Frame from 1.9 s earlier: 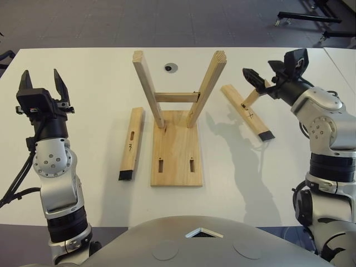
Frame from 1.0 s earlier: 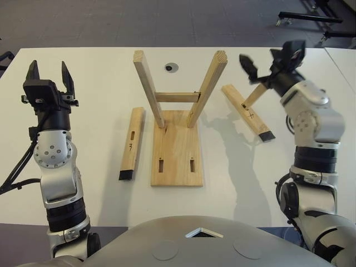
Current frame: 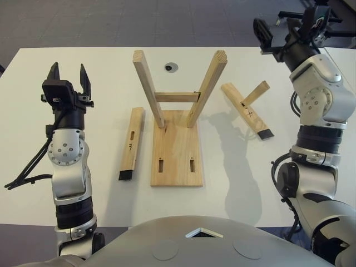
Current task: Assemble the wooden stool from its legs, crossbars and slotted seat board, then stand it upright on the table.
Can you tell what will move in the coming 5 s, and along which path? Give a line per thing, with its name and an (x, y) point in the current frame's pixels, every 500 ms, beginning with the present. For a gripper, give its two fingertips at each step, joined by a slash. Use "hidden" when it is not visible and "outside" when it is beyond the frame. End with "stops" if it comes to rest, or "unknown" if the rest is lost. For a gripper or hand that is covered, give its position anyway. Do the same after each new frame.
left gripper: (57, 62)/(82, 63) (62, 59)/(87, 61) (66, 63)/(90, 65) (67, 61)/(91, 63) (67, 58)/(92, 61) (68, 57)/(93, 60) (70, 59)/(94, 62) (72, 61)/(96, 64) (74, 83)/(97, 83) (76, 85)/(100, 84) (82, 79)/(105, 79)
right gripper: (255, 19)/(287, 18) (235, 52)/(263, 50) (264, 2)/(295, 4) (266, 5)/(297, 7) (269, 8)/(300, 11) (273, 12)/(301, 15) (281, 21)/(301, 24) (290, 30)/(300, 33) (259, 106)/(274, 102) (247, 124)/(268, 118) (248, 118)/(264, 114)

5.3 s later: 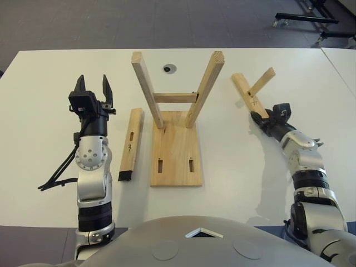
wooden leg with crossbar, marked 4: (254, 94) hidden hidden hidden hidden (123, 29) (118, 39) (108, 55) (121, 100) (137, 127) (144, 142)
left gripper: (82, 75)/(105, 75) (83, 11)/(108, 16) (127, 18)/(139, 40) (131, 12)/(137, 33) (135, 6)/(136, 25) (137, 6)/(130, 20) (138, 22)/(133, 34) (129, 42)/(129, 55) (137, 92)/(143, 110) (152, 117)/(160, 138) (157, 131)/(163, 153)
right gripper: (251, 112)/(266, 109) outside (216, 0)/(236, 0) (195, 33)/(211, 24) (174, 66)/(185, 49) (161, 88)/(171, 67) (170, 104)/(176, 79) (192, 119)/(193, 93) (243, 88)/(237, 70) (256, 56)/(248, 45) (252, 50)/(244, 42)

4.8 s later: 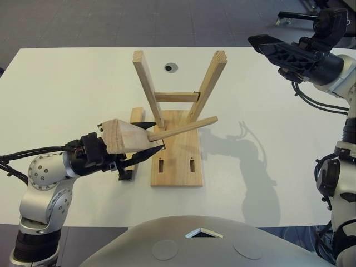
wooden leg with crossbar, marked 4: (141, 135) (149, 151) (152, 158) (154, 161) stops
slotted wooden leg, marked 3: (131, 144) (131, 144) (131, 144) (131, 144) (131, 144) (131, 144) (131, 144) (125, 141) (117, 138) (110, 134) (97, 82)
left gripper: (156, 123)/(164, 146) (159, 142)/(162, 163) (163, 148)/(167, 169) (165, 153)/(168, 173) (160, 149)/(166, 173) (138, 148)/(159, 184) (101, 124)/(130, 138) (94, 127)/(120, 132) (96, 139)/(117, 140) (97, 146)/(114, 145) (83, 99)/(103, 98)
right gripper: (256, 47)/(248, 38) (246, 56)/(238, 48) (246, 52)/(237, 46) (245, 49)/(237, 43) (243, 51)/(234, 44) (245, 52)/(237, 46) (245, 66)/(241, 58) (239, 79)/(238, 70) (233, 91)/(233, 83) (227, 100)/(228, 92) (232, 77)/(232, 70)

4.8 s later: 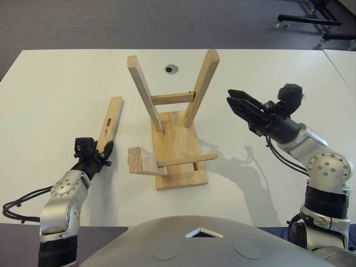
wooden leg with crossbar, marked 4: (156, 162) (156, 162) (156, 162) (156, 162) (156, 162) (156, 162) (156, 162) (156, 162) (149, 153) (136, 146) (134, 147)
slotted wooden leg, marked 3: (108, 130) (79, 11) (174, 28) (194, 36) (225, 46) (274, 51) (270, 87) (265, 88) (258, 90) (243, 108) (243, 149)
left gripper: (96, 141)/(112, 140) (63, 35)/(88, 36) (144, 55)/(158, 71) (151, 64)/(165, 86) (146, 74)/(158, 95) (103, 58)/(117, 78) (116, 88)/(137, 126) (139, 120)/(160, 159) (136, 122)/(158, 153) (124, 120)/(148, 145) (125, 129)/(150, 153)
right gripper: (227, 98)/(228, 91) (239, 46)/(237, 39) (234, 0)/(209, 0) (195, 23)/(184, 11) (212, 40)/(201, 23) (266, 42)/(258, 26) (246, 93)/(250, 82) (243, 93)/(245, 83) (235, 95)/(238, 83) (215, 117)/(222, 100) (213, 159)/(215, 138)

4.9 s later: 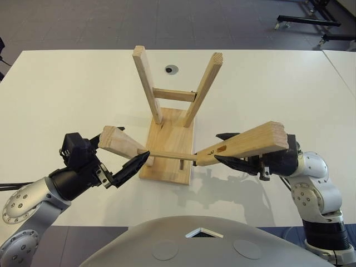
wooden leg with crossbar, marked 4: (135, 147) (132, 147) (131, 146) (131, 144) (133, 141) (135, 139) (132, 140) stops
slotted wooden leg, marked 3: (244, 145) (241, 162) (236, 163) (233, 127) (233, 74) (234, 21) (254, 51) (245, 114) (230, 147) (225, 150) (229, 151)
left gripper: (124, 128)/(150, 152) (126, 133)/(153, 156) (128, 134)/(154, 158) (130, 128)/(154, 152) (133, 118)/(155, 142) (136, 107)/(156, 133) (133, 107)/(153, 132) (131, 114)/(152, 139) (132, 120)/(154, 144) (133, 123)/(154, 146) (133, 123)/(155, 146)
right gripper: (214, 156)/(216, 135) (210, 172)/(212, 150) (209, 171)/(211, 151) (208, 130)/(215, 116) (208, 71)/(222, 63) (207, 12)/(228, 11) (225, 42)/(242, 31) (217, 114)/(227, 99) (204, 152)/(210, 135) (199, 156)/(204, 138) (205, 154)/(211, 138)

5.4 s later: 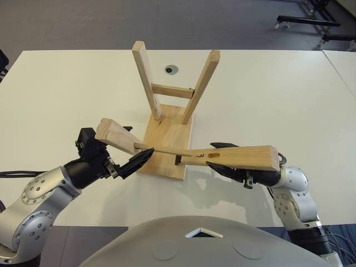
wooden leg with crossbar, marked 4: (131, 141) (130, 140) (128, 140) (131, 141) (133, 142) (134, 143) (140, 141) (152, 140) stops
slotted wooden leg, marked 3: (230, 159) (229, 159) (228, 159) (229, 159) (229, 158) (226, 153) (230, 149) (234, 146) (235, 143) (235, 139) (236, 136)
wooden seat board with two legs and crossbar: (170, 116) (170, 116) (170, 116) (170, 116) (170, 116) (170, 116) (171, 113) (172, 110) stops
left gripper: (132, 127)/(154, 149) (129, 135)/(155, 152) (126, 142)/(156, 155) (127, 143)/(157, 156) (128, 144)/(158, 157) (129, 144)/(159, 157) (129, 143)/(160, 157) (131, 139)/(160, 157) (131, 137)/(160, 155) (130, 136)/(160, 153) (128, 134)/(159, 151)
right gripper: (206, 162)/(210, 144) (203, 164)/(207, 145) (201, 166)/(205, 146) (202, 165)/(206, 146) (202, 163)/(206, 145) (200, 160)/(204, 141) (204, 157)/(207, 138) (209, 153)/(211, 134) (211, 153)/(211, 134) (212, 150)/(211, 131) (212, 147)/(212, 129)

